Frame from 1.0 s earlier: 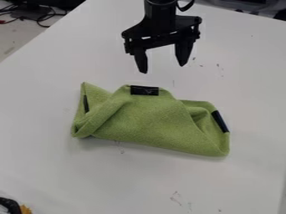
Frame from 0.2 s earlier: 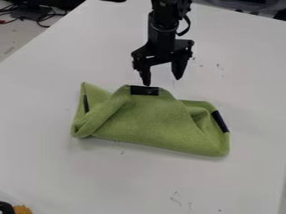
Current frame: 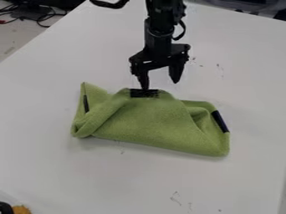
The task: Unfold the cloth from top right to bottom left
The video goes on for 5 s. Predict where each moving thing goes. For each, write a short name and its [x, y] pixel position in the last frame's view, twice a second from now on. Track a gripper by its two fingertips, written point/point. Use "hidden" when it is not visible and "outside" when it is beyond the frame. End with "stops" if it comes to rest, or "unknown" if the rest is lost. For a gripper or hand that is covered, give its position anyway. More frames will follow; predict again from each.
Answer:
black robot gripper: [146, 90]/[176, 83] [148, 90]/[179, 86] [152, 95]/[184, 92] [155, 103]/[179, 99] [161, 103]/[172, 100] [162, 105]/[169, 102] [160, 113]/[167, 110] [166, 105]/[180, 102] [168, 99]/[192, 95] [157, 109]/[186, 104] [160, 108]/[180, 105]

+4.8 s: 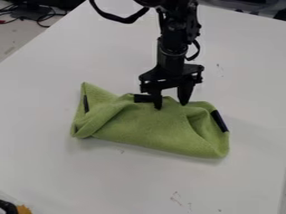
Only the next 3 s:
green cloth: [152, 122] [152, 122] [151, 122] [150, 120] [151, 130] [153, 142] [155, 147]
black robot gripper: [159, 109]/[184, 105] [161, 107]/[174, 104] [161, 110]/[167, 108] [155, 123]/[162, 121] [155, 163]/[162, 160] [156, 201]/[164, 195] [156, 204]/[169, 193]

